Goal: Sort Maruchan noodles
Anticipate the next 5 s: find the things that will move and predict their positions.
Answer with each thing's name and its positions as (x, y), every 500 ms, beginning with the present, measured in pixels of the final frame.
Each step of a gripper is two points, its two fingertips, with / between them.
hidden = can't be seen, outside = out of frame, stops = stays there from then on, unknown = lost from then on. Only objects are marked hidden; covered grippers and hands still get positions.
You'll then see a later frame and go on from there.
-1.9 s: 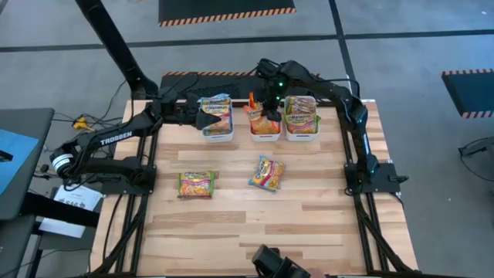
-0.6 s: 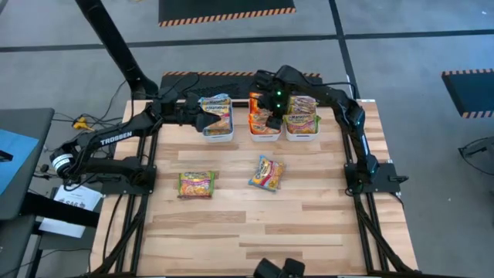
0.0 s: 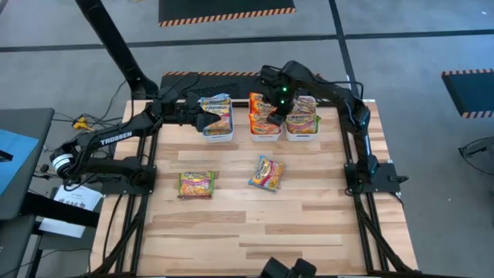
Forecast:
green noodle packet: (196, 185) (196, 185) (196, 185) (196, 185) (196, 185) (196, 185) (196, 185) (197, 190) (206, 194) (214, 198) (220, 196)
robot's left gripper: (219, 116)/(221, 118) (219, 114)/(220, 117) (219, 126)/(220, 127) (215, 142)/(215, 143) (206, 158)/(207, 159) (200, 162)/(201, 166) (200, 170)/(201, 173) (198, 181)/(200, 183) (205, 185)/(205, 185) (216, 189)/(216, 189) (224, 187)/(224, 187)
robot's right gripper: (280, 125)/(284, 119) (281, 123)/(285, 117) (276, 136)/(280, 130) (272, 158)/(276, 150) (272, 178)/(276, 170) (268, 185)/(271, 176) (265, 184)/(269, 176) (265, 184)/(269, 175) (259, 183)/(262, 174) (266, 187)/(268, 178) (275, 186)/(274, 177)

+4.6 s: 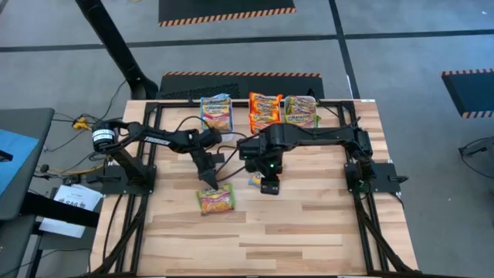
green noodle packet: (216, 199) (221, 195) (226, 190) (228, 188) (228, 188) (228, 188) (228, 188) (228, 188) (229, 187) (235, 185) (242, 186)
robot's left gripper: (219, 189)/(219, 189) (226, 185)/(226, 185) (229, 183)/(229, 183) (230, 183)/(230, 183) (230, 182)/(230, 182) (230, 182)/(230, 182) (230, 182)/(230, 182) (230, 183)/(230, 183) (233, 181)/(233, 181) (237, 178)/(237, 178) (239, 174)/(239, 175)
robot's right gripper: (269, 189)/(270, 180) (275, 183)/(273, 175) (273, 169)/(271, 162) (298, 170)/(296, 162) (289, 171)/(289, 164) (277, 184)/(276, 176) (255, 182)/(253, 173) (244, 180)/(242, 172) (241, 182)/(239, 174) (242, 179)/(241, 176) (246, 181)/(246, 181)

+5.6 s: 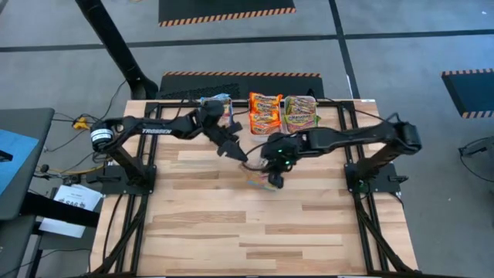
green noodle packet: (260, 175) (287, 147) (303, 122) (301, 123) stops
robot's left gripper: (248, 159)/(247, 160) (253, 143)/(252, 144) (255, 131)/(255, 132) (254, 118)/(255, 120) (254, 115)/(255, 117) (253, 112)/(254, 114) stops
robot's right gripper: (261, 173)/(261, 173) (292, 146)/(292, 146) (312, 115)/(312, 115) (310, 114)/(310, 114) (304, 120)/(304, 120) (307, 125)/(309, 120) (307, 127)/(311, 123) (304, 135)/(308, 132) (303, 137)/(307, 133) (305, 135)/(308, 132) (299, 139)/(302, 136)

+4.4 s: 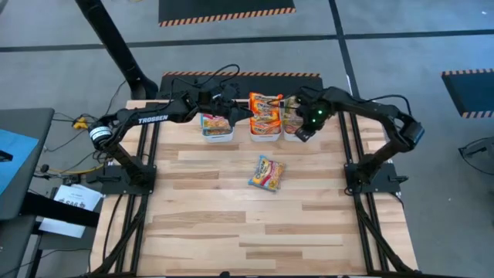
robot's left gripper: (253, 112)/(254, 114) (252, 115)/(253, 116) (248, 119)/(248, 120) (243, 148)/(243, 149) (247, 149)/(247, 152) (249, 149)/(250, 152) (254, 158)/(257, 160) (259, 169)/(264, 170) (259, 172)/(264, 174) (259, 180)/(263, 180) (260, 179)/(260, 179)
robot's right gripper: (305, 136)/(308, 133) (301, 138)/(303, 135) (295, 150)/(299, 145) (291, 164)/(297, 159) (290, 174)/(297, 169) (285, 174)/(290, 167) (288, 165)/(291, 157) (292, 161)/(294, 153) stops

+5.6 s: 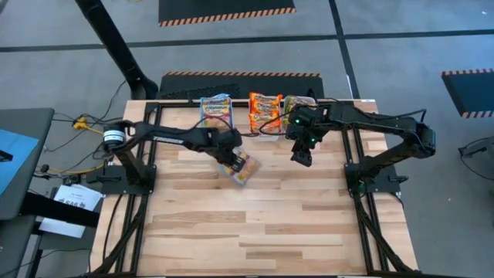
blue noodle packet: (240, 166) (237, 161) (224, 157) (222, 157) (222, 158) (223, 158) (224, 158) stops
robot's left gripper: (234, 162)/(234, 162) (232, 160)/(232, 160) (224, 156)/(224, 156) (220, 148)/(220, 148) (215, 148)/(216, 149) (208, 157)/(212, 159) (206, 162)/(210, 163) (211, 164)/(215, 164) stops
robot's right gripper: (290, 160)/(291, 151) (287, 158)/(287, 149) (276, 152)/(275, 142) (272, 148)/(272, 139) (270, 147)/(271, 138) (269, 147)/(271, 138) (265, 159)/(267, 150) (262, 161)/(264, 152) (245, 162)/(250, 158) (237, 166)/(243, 164) (234, 164)/(241, 162)

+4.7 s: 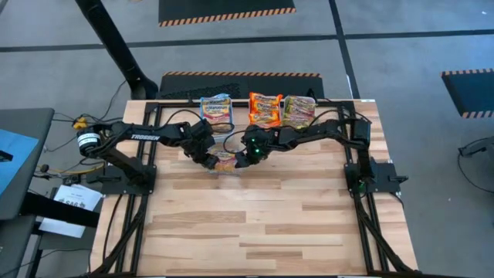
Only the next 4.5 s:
blue noodle packet: (225, 161) (225, 162) (226, 162) (227, 163) (229, 164) (229, 167) (229, 168) (228, 166) (224, 155) (220, 141)
robot's left gripper: (211, 166)/(215, 168) (211, 166)/(215, 168) (215, 166)/(218, 168) (215, 165)/(218, 167) (214, 167)/(217, 169) (216, 166)/(219, 167) (218, 174)/(220, 175) (215, 170)/(218, 171) (211, 160)/(213, 161) (208, 142)/(210, 143)
robot's right gripper: (235, 166)/(241, 165) (234, 163)/(241, 162) (233, 161)/(240, 160) (235, 161)/(242, 160) (236, 163)/(244, 162) (232, 168)/(239, 168) (234, 167)/(236, 167) (234, 166)/(235, 166) (233, 160)/(233, 160) (229, 137)/(229, 137)

